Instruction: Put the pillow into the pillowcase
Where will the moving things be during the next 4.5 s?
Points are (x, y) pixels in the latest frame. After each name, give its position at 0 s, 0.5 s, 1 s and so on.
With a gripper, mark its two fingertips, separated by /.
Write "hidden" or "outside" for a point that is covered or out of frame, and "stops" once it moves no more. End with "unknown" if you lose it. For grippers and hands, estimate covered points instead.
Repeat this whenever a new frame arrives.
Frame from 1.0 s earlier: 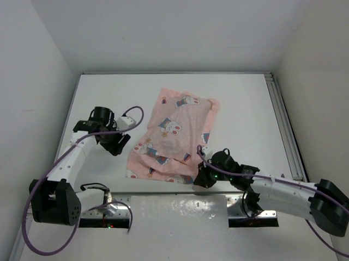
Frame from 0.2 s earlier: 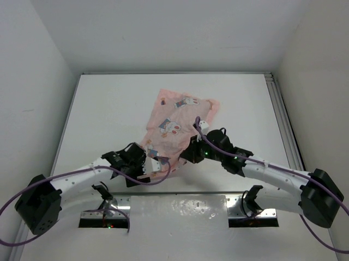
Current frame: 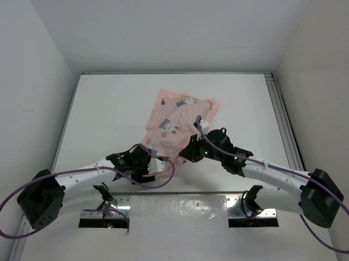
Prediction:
pink bunny-print pillowcase: (174, 130) (176, 126) (169, 131) (169, 141) (177, 135) (185, 129) (186, 128) stops
robot's left gripper: (139, 161)/(141, 179) (138, 163)/(138, 165) (105, 71)/(107, 72) (112, 77)/(114, 78) (143, 86)/(144, 87) (149, 80)/(152, 81) (132, 76)/(148, 83) (111, 77)/(131, 87) (86, 132)/(107, 140) (89, 148)/(109, 155)
robot's right gripper: (179, 153)/(180, 153) (187, 147)/(187, 147) (208, 93)/(209, 92) (212, 92)/(213, 92) (209, 91)/(209, 91) (213, 80)/(219, 84) (217, 82)/(226, 89) (224, 107)/(237, 115) (243, 122)/(258, 134) (243, 134)/(259, 146)

